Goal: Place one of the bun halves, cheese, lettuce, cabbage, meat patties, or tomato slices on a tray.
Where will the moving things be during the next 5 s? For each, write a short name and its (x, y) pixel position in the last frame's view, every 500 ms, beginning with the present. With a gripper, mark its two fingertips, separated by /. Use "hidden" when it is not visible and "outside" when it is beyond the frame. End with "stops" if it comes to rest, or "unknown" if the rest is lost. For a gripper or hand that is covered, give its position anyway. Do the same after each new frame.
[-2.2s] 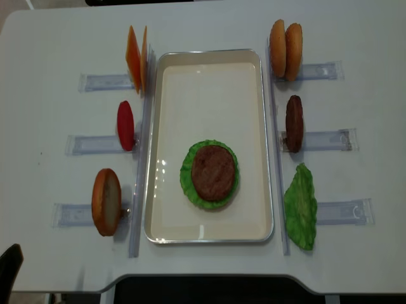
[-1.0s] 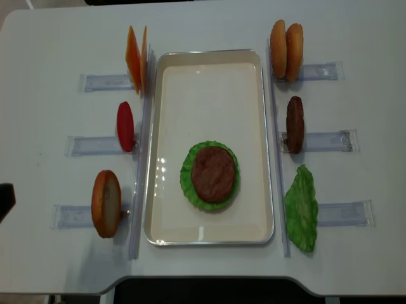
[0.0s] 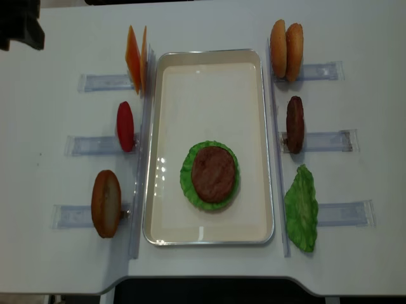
orange cheese slice: (143, 61) (143, 61) (143, 61) (143, 61) (143, 61) (143, 61) (143, 61) (143, 61) (143, 61) (143, 61) (150, 48)
robot's left gripper: (1, 38)/(36, 36) outside outside outside outside (132, 18)/(160, 15) (140, 30)/(167, 27) (143, 46)/(169, 44) (149, 50)/(162, 49) (153, 49)/(155, 49) (159, 35)/(161, 35)

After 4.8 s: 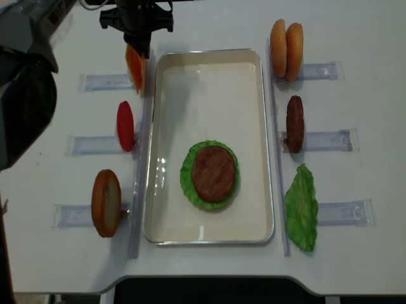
orange cheese slice: (143, 61) (157, 33) (159, 46) (178, 81) (197, 116) (211, 141) (216, 153) (216, 160) (214, 164) (213, 164) (211, 166)
robot's left gripper: (155, 48)/(157, 48) (167, 20)/(169, 20) (170, 31)/(172, 31) (183, 64)/(186, 63) (220, 94)/(222, 93) (225, 126)/(226, 125) (231, 136)/(233, 136) (231, 144)/(233, 143) (227, 148)/(229, 148) (224, 148)/(226, 148) (214, 151)/(231, 146)

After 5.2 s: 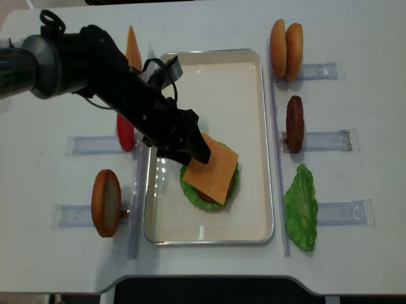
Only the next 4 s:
robot's left gripper: (211, 153)/(229, 147) (180, 133)/(201, 131) (127, 105)/(151, 108) (48, 80)/(75, 79) outside/(25, 78) outside/(16, 139) outside/(26, 210) outside/(27, 216) outside/(27, 212)

